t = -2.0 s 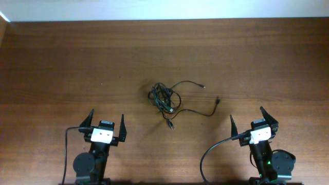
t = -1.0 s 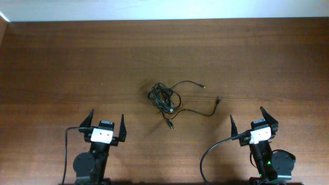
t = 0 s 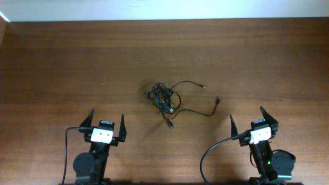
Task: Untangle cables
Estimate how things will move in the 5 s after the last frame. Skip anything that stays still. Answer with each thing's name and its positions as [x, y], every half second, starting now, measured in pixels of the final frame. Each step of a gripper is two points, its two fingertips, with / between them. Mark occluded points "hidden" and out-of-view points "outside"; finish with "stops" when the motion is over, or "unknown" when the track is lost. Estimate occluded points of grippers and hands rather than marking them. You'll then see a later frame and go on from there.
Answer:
thick black cable: [164, 98] [164, 98] [164, 98] [164, 98] [164, 98] [164, 98] [164, 98] [164, 92] [162, 83] [161, 73] [253, 90]
long thin black cable: [177, 104] [177, 104] [177, 104] [177, 104] [177, 104] [177, 104] [177, 104] [177, 99] [177, 91] [177, 82] [257, 105]
black USB cable with silver plug: [170, 98] [170, 98] [170, 98] [170, 98] [170, 98] [170, 98] [170, 98] [170, 93] [170, 85] [171, 77] [248, 92]
robot's left gripper: [94, 111]/[122, 116] [94, 111]/[122, 116] [94, 111]/[122, 116] [94, 111]/[122, 115] [93, 88]/[123, 97] [108, 69]/[132, 76] [146, 86]/[157, 87] [158, 89]/[158, 89] [172, 64]/[172, 63] [153, 67]/[153, 67] [124, 61]/[127, 61]
robot's right gripper: [232, 115]/[260, 107] [232, 115]/[260, 107] [231, 115]/[259, 107] [229, 117]/[256, 107] [242, 113]/[274, 102] [231, 94]/[255, 84] [226, 85]/[242, 83] [228, 79]/[245, 80] [186, 71]/[201, 72] [197, 75]/[197, 75] [233, 67]/[233, 67]

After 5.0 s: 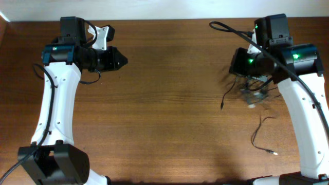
thick black cable: [253, 90] [180, 89] [164, 104] [164, 104] [164, 104] [164, 104] [161, 64] [169, 54] [173, 43] [166, 53] [148, 66]
long thin black cable: [257, 105] [191, 99] [177, 101] [177, 101] [177, 101] [177, 101] [167, 71] [174, 62] [179, 57] [169, 66] [155, 76]
black USB cable with silver plug: [248, 92] [178, 95] [168, 106] [166, 108] [166, 108] [166, 109] [163, 71] [164, 56] [172, 49] [173, 63] [157, 74]
robot's left gripper: [124, 61]/[127, 61] [121, 59]/[129, 57] [124, 61]/[134, 61] [150, 90]/[156, 91] [152, 93]/[158, 94] [154, 96]/[154, 96] [166, 44]/[166, 44] [171, 15]/[171, 15] outside outside [127, 22]/[127, 22]
robot's right gripper: [233, 67]/[233, 67] [172, 54]/[172, 54] [194, 57]/[221, 62] [223, 55]/[251, 64] [223, 58]/[251, 67] [223, 58]/[251, 67] [208, 47]/[233, 54] [187, 39]/[203, 43] [176, 45]/[183, 48] [202, 62]/[203, 62] [227, 58]/[241, 60]

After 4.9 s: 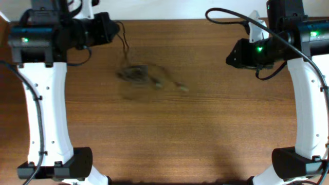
thick black cable: [135, 69] [203, 51] [155, 69] [163, 75] [172, 81] [180, 86] [189, 63] [184, 47] [184, 33] [202, 59] [224, 95]
long thin black cable: [141, 78] [212, 67] [153, 88] [160, 90] [166, 91] [172, 92] [176, 72] [170, 69] [177, 56] [200, 81] [224, 116]
black USB cable with silver plug: [144, 77] [210, 64] [158, 85] [167, 86] [175, 88] [183, 89] [191, 69] [182, 57] [185, 48] [208, 75] [234, 110]
robot's left gripper: [118, 28]/[118, 28] outside outside [145, 61]/[148, 61] [157, 61]/[168, 67] [180, 81]/[187, 85] [187, 57]/[187, 57] [185, 29]/[185, 29] outside [149, 36]/[149, 36] [103, 41]/[121, 39]
robot's right gripper: [228, 60]/[235, 61] [209, 49]/[227, 52] [187, 48]/[199, 51] [204, 56]/[221, 58] [219, 56]/[237, 60] [220, 57]/[238, 61] [215, 53]/[233, 57] [199, 41]/[210, 45] [190, 44]/[190, 44] [234, 59]/[234, 60] [233, 51]/[233, 51]

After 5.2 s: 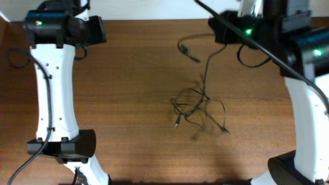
thick black cable: [198, 80] [186, 102] [179, 117] [179, 117] [179, 117] [179, 117] [179, 117] [176, 111] [172, 100] [167, 88] [160, 81]
long thin black cable: [200, 108] [187, 99] [177, 94] [177, 94] [177, 94] [177, 94] [177, 94] [174, 86] [169, 73] [163, 60] [153, 55]
black USB cable with silver plug: [203, 113] [196, 108] [191, 104] [191, 104] [191, 104] [191, 104] [191, 104] [187, 99] [179, 88] [171, 77] [163, 71]
robot's left gripper: [87, 38]/[104, 34] [108, 35]/[120, 35] [126, 54]/[139, 57] [158, 57]/[173, 60] [176, 67]/[187, 69] [165, 72]/[176, 79] [175, 84]/[176, 84] [163, 50]/[163, 50] [149, 23]/[149, 23] [139, 9]/[139, 9] [123, 7]/[123, 7]
robot's right gripper: [211, 21]/[211, 21] [199, 43]/[227, 46] [274, 56]/[312, 66] [262, 45]/[296, 56] [253, 43]/[286, 52] [252, 43]/[285, 51] [252, 43]/[285, 51] [245, 46]/[277, 54] [222, 40]/[250, 45] [208, 40]/[234, 44] [162, 45]/[185, 51]

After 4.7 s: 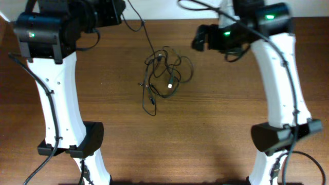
thick black cable: [162, 82] [158, 80] [158, 79] [158, 80] [160, 82] [161, 85] [225, 51] [226, 61] [252, 63] [254, 74] [216, 76]
long thin black cable: [155, 55] [151, 54] [151, 54] [151, 55] [151, 58] [151, 61] [180, 39] [154, 52] [152, 51] [157, 67] [153, 82]
black USB cable with silver plug: [166, 72] [160, 71] [160, 71] [160, 71] [160, 74] [160, 77] [220, 49] [214, 71] [231, 74] [245, 89] [219, 95]
robot's left gripper: [126, 6]/[126, 6] [123, 8]/[123, 8] [124, 10]/[124, 10] [126, 8]/[126, 8] [129, 8]/[129, 8] [128, 7]/[128, 7] [100, 25]/[100, 25] [39, 33]/[39, 33] [1, 43]/[1, 43] [2, 39]/[2, 39] [79, 31]/[103, 29]
robot's right gripper: [193, 45]/[219, 49] [154, 36]/[170, 47] [137, 40]/[145, 47] [154, 48]/[158, 51] [139, 52]/[149, 58] [153, 72]/[153, 72] [240, 24]/[240, 24] [294, 41]/[294, 41] outside outside [214, 39]/[214, 39]

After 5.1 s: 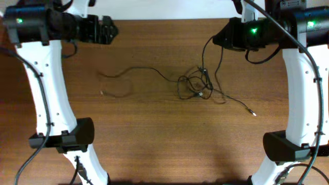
thick black cable: [208, 75] [205, 76] [206, 69] [210, 67] [193, 51] [189, 54] [178, 55] [170, 50] [149, 51] [74, 45] [19, 92]
long thin black cable: [152, 82] [152, 92] [152, 92] [152, 92] [144, 87] [144, 86] [141, 86] [138, 86] [190, 73] [236, 80] [244, 83]
black USB cable with silver plug: [211, 92] [208, 92] [200, 90] [199, 96] [182, 77] [179, 76] [164, 73] [162, 68] [215, 57] [253, 73] [259, 78]
robot's left gripper: [90, 30]/[116, 31] [165, 34]/[176, 47] [208, 52]/[208, 53] [198, 51]/[198, 51] [186, 24]/[186, 24] [189, 17]/[189, 17] [187, 13]/[187, 13] [183, 4]/[183, 4] [113, 17]/[113, 17] [55, 3]/[55, 3] outside
robot's right gripper: [214, 40]/[214, 40] [211, 38]/[211, 38] [222, 20]/[222, 20] outside [227, 46]/[244, 50] [186, 43]/[201, 46] [170, 46]/[182, 50] [171, 58]/[171, 58] [240, 44]/[240, 44] [315, 55]/[315, 55] [307, 55]/[307, 55]

